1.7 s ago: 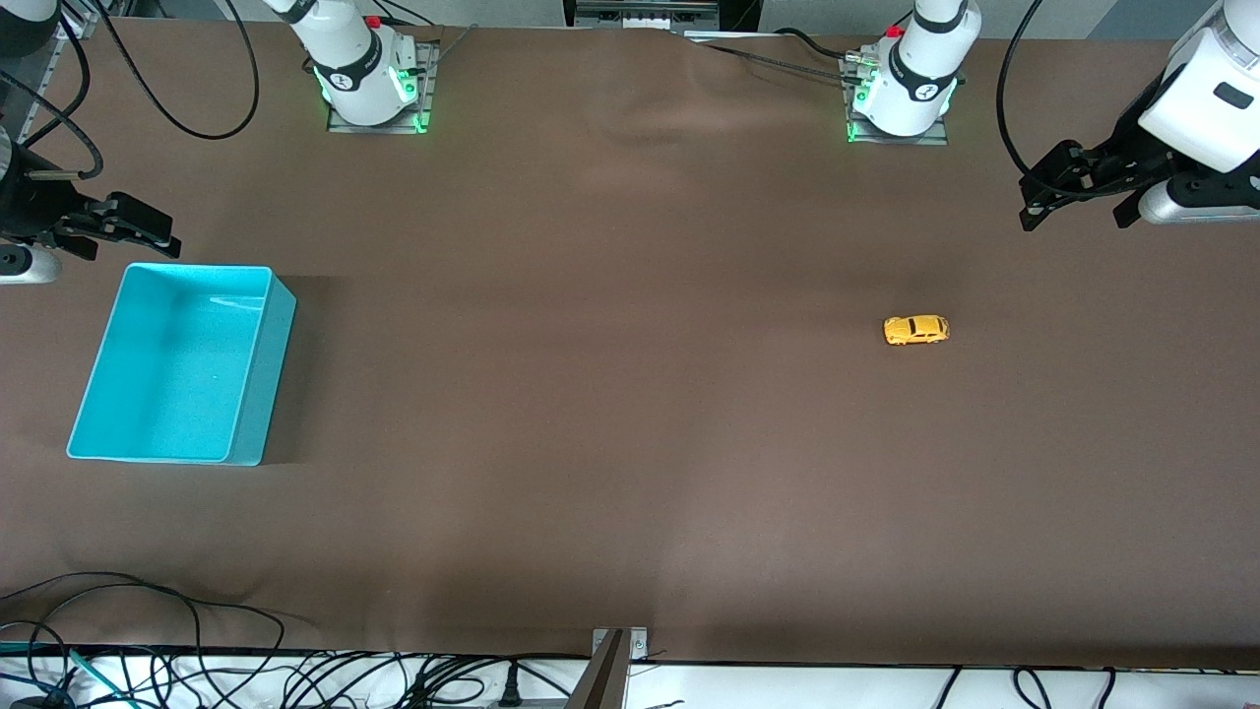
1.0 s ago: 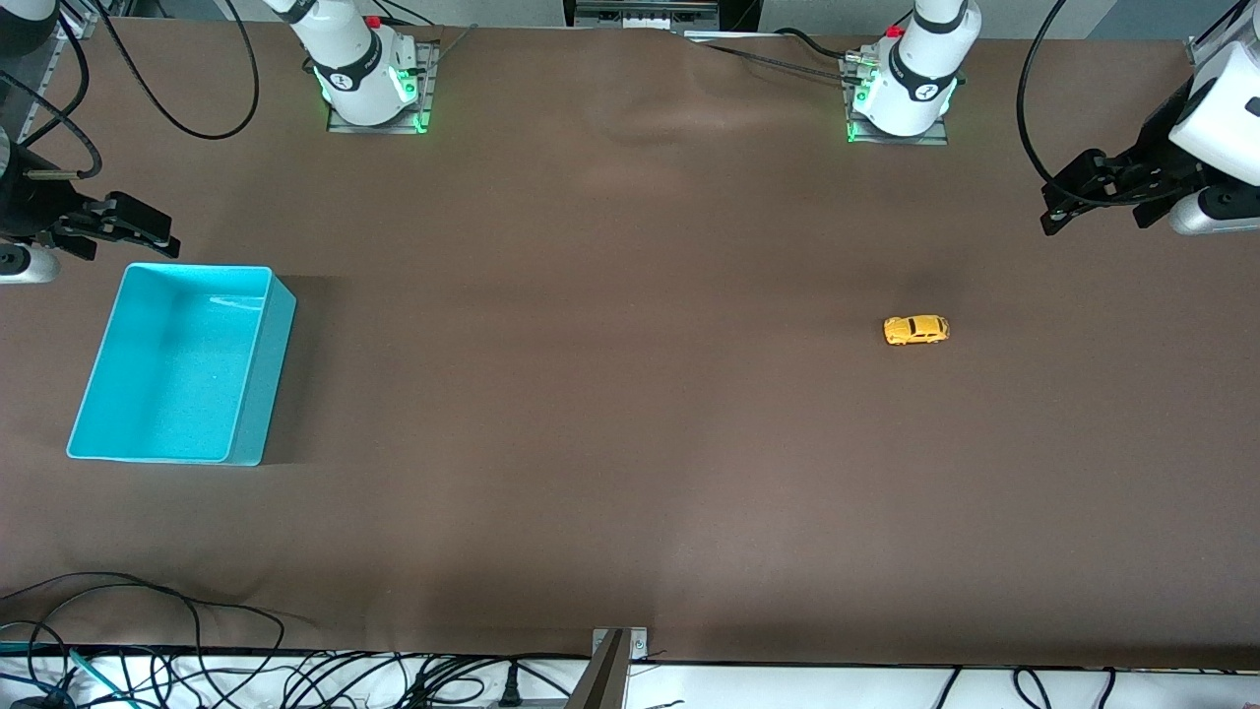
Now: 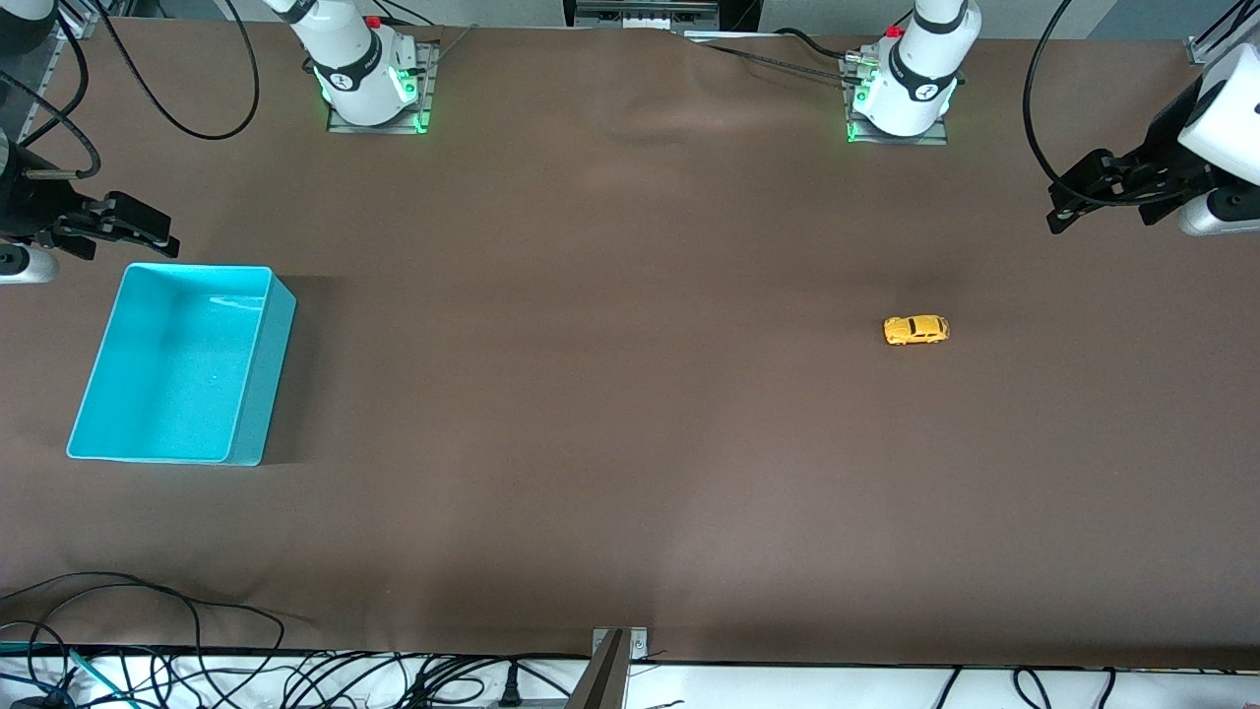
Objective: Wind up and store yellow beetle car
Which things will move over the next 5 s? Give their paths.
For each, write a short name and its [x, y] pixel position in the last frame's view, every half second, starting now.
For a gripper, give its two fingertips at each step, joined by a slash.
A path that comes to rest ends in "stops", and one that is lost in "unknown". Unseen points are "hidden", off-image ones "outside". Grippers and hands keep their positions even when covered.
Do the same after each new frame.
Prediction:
robot's left gripper: [1055, 223]/[1139, 216] [1057, 222]/[1141, 215] [1056, 221]/[1140, 213] [1056, 219]/[1139, 212] [1056, 219]/[1140, 211] [1057, 217]/[1142, 210] [1023, 251]/[1102, 244] [982, 297]/[1052, 292] [959, 306]/[1021, 300] [937, 307]/[994, 302] [917, 295]/[971, 298]

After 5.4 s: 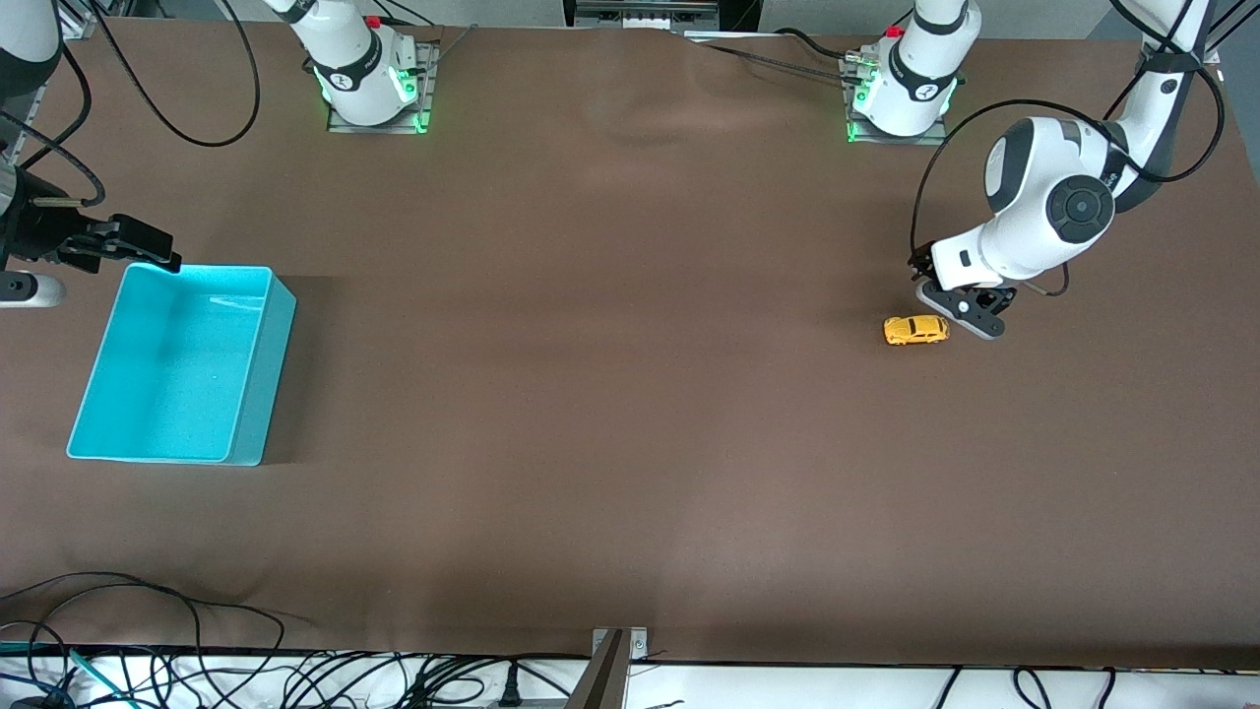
yellow beetle toy car: [916, 329] [916, 329] [916, 329] [916, 328] [917, 327] [962, 327] [994, 327] [977, 327] [867, 328] [651, 333] [430, 342]
robot's left gripper: [917, 276]/[964, 304] [922, 283]/[947, 328] [921, 299]/[931, 345] [919, 315]/[922, 338] [921, 316]/[924, 338] [959, 316]/[962, 338] [1000, 316]/[1003, 339] [998, 311]/[1001, 342] [1002, 309]/[1009, 355] [1010, 315]/[1019, 362] [1060, 306]/[1080, 357]

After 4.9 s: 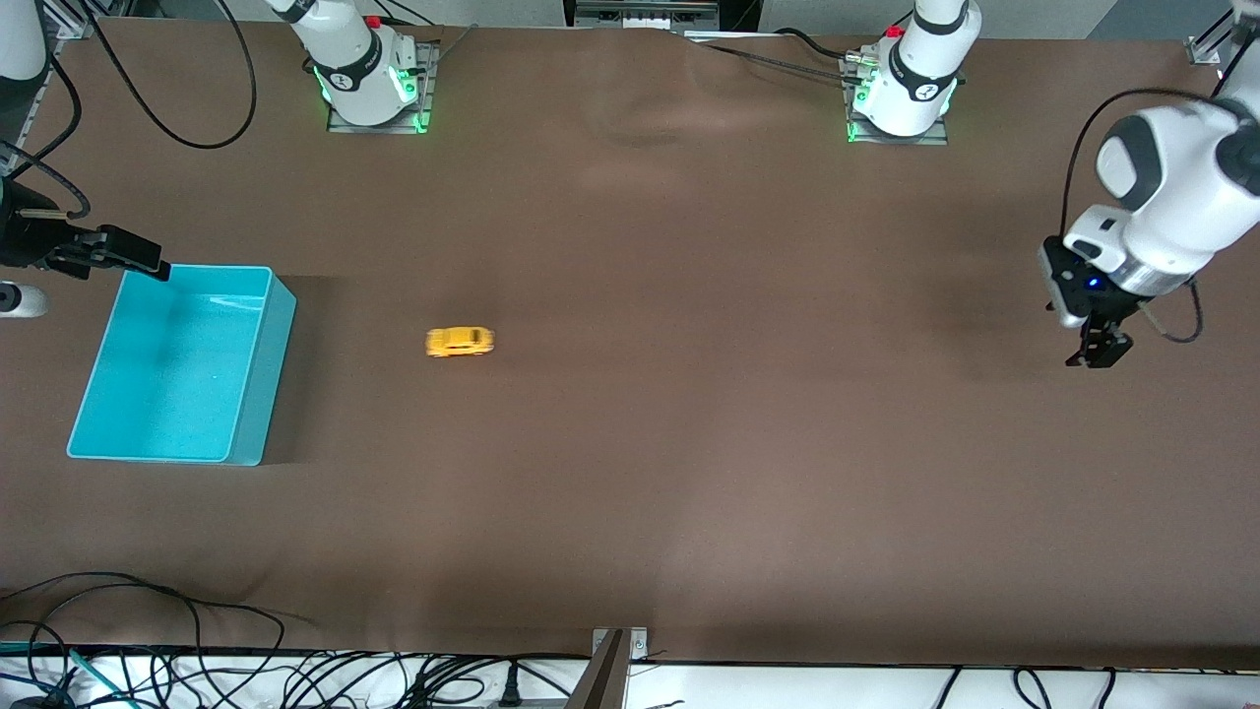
yellow beetle toy car: [459, 341] [366, 347] [329, 350] stops
robot's left gripper: [1053, 313]/[1071, 363] [1100, 259]/[1130, 319] [1099, 205]/[1160, 264] [1107, 135]/[1195, 174] [1099, 133]/[1189, 153] [1090, 140]/[1178, 160] [1072, 166]/[1155, 186] [1067, 173]/[1149, 193] stops
robot's right gripper: [91, 272]/[164, 273] [92, 272]/[165, 273] [128, 281]/[202, 273] [227, 300]/[292, 262] [263, 338]/[300, 279] [291, 361]/[310, 300] [302, 371]/[309, 314] [305, 363]/[304, 309] [317, 365]/[315, 314] [327, 362]/[322, 312] [328, 365]/[322, 316]

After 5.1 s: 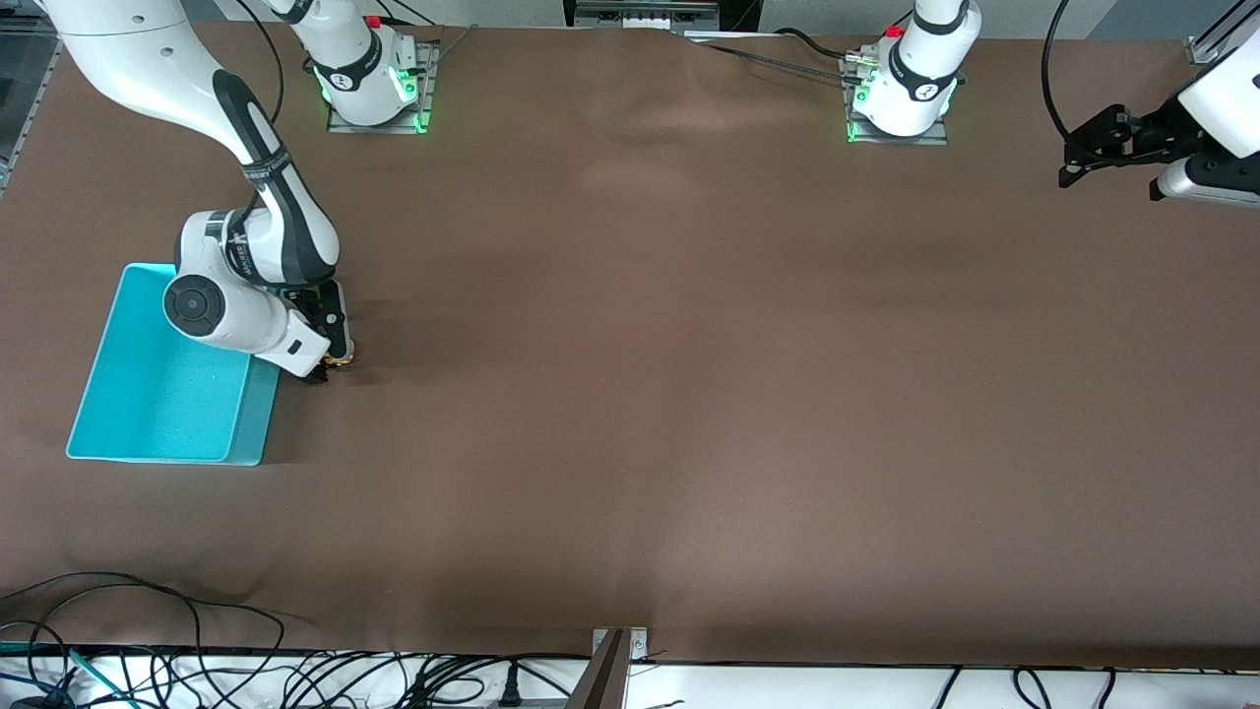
yellow beetle toy car: [321, 351] hidden hidden hidden [289, 390] [231, 380] [184, 369] [191, 372] [196, 375] [200, 378] [207, 388]
robot's right gripper: [328, 366]/[321, 317] [330, 357]/[326, 329] [330, 362]/[325, 336] [328, 387]/[325, 360] [297, 408]/[297, 378] [236, 400]/[236, 369] [193, 387]/[190, 357] [209, 396]/[206, 367] [206, 392]/[205, 365] [210, 394]/[209, 364] [198, 404]/[195, 351]

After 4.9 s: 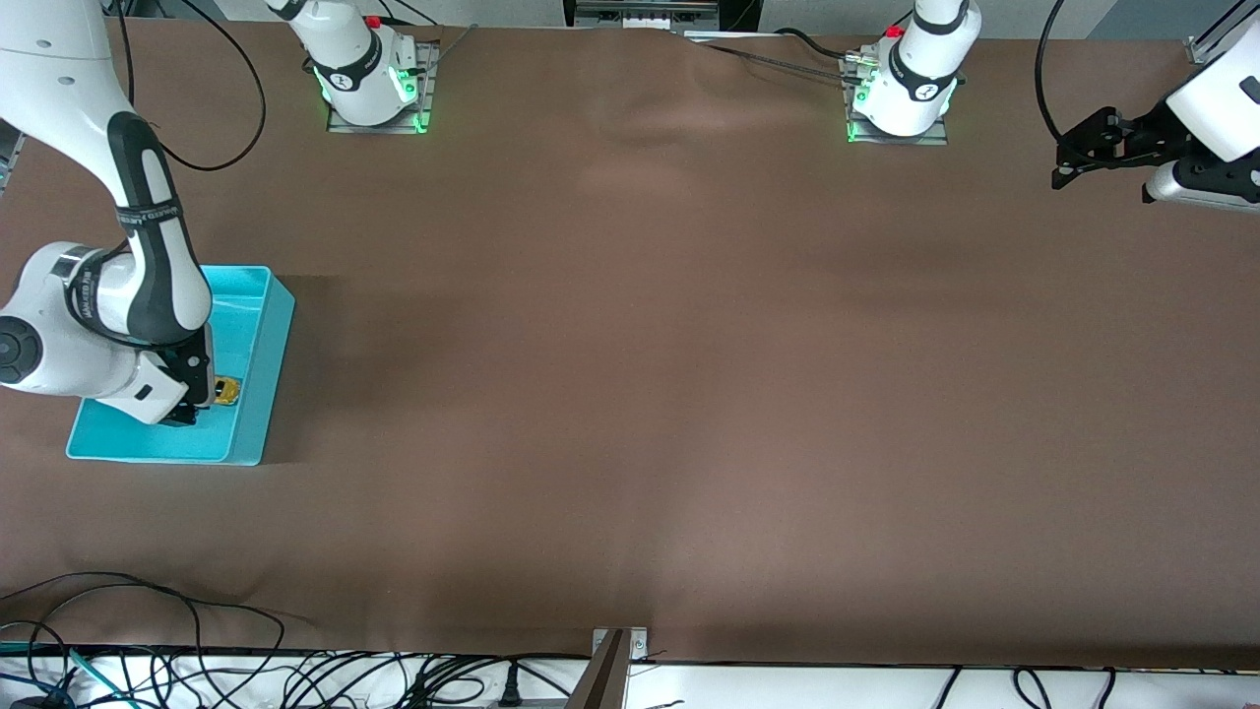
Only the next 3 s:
robot's right gripper: [203, 405]/[200, 353] [177, 389]/[181, 333] [162, 364]/[186, 305] [163, 340]/[212, 289] [162, 306]/[228, 275] [182, 264]/[255, 255] [110, 243]/[186, 243]

